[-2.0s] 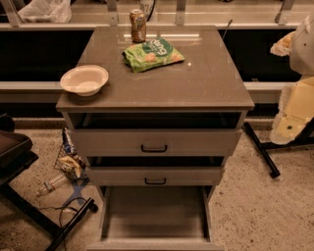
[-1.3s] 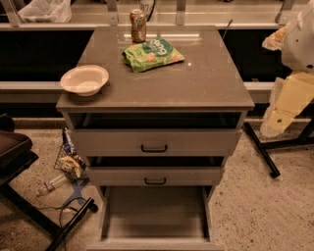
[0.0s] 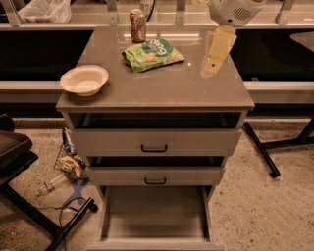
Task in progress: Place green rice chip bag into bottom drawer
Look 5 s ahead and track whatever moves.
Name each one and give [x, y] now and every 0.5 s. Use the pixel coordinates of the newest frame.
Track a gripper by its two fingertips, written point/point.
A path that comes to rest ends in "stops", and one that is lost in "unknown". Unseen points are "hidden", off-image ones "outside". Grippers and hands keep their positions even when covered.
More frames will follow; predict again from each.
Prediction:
robot gripper: [207, 76]/[194, 1] [188, 78]/[178, 13] [170, 81]/[161, 24] [166, 78]/[158, 21] [163, 70]/[156, 15] [163, 70]/[158, 16] [161, 73]/[158, 21] [157, 70]/[162, 21] [153, 67]/[165, 21] [148, 68]/[162, 28] [144, 73]/[160, 35]

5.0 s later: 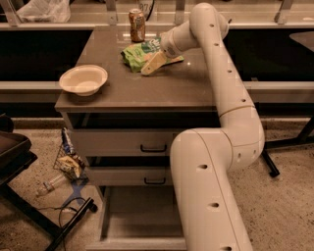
green rice chip bag: [152, 55] [146, 58] [138, 62] [137, 62] [137, 62] [137, 57] [138, 43] [128, 14] [126, 6] [155, 13] [187, 16]
robot gripper: [144, 73]/[160, 35] [141, 73]/[155, 42] [140, 71]/[147, 51] [140, 69]/[145, 53] [140, 69]/[144, 53] [141, 62]/[144, 47] [142, 45]/[145, 31] [135, 12]/[137, 8] [133, 1]/[135, 0] [158, 10]/[160, 1] [188, 17]/[189, 5]

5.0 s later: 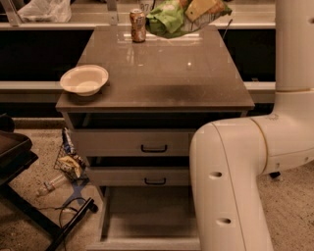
green rice chip bag: [187, 16] [193, 36] [194, 42] [196, 40] [206, 35] [221, 39] [238, 48] [254, 56] [260, 61] [257, 75] [257, 121]
robot gripper: [188, 17]/[189, 5] [195, 39]/[197, 27] [197, 46]/[198, 34] [199, 44]/[201, 32] [209, 40]/[211, 27] [222, 44]/[225, 30] [238, 52]/[240, 37] [251, 59]/[252, 43] [257, 63]/[257, 47] [254, 76]/[255, 61] [254, 122]/[255, 108]

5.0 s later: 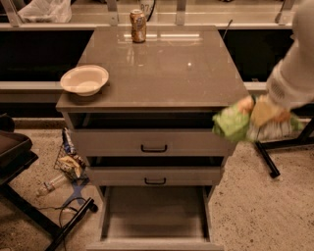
green rice chip bag: [257, 121] [263, 174] [259, 201] [249, 204] [223, 215] [198, 221] [180, 219] [167, 219] [163, 220] [164, 221] [167, 226]
robot gripper: [254, 122]/[255, 108] [261, 176]/[263, 163] [258, 203]/[259, 191] [248, 206]/[250, 195] [223, 218]/[225, 207] [201, 222]/[203, 213] [182, 220]/[184, 212] [169, 219]/[173, 215] [164, 218]/[170, 221] [163, 217]/[172, 221] [157, 216]/[184, 223]

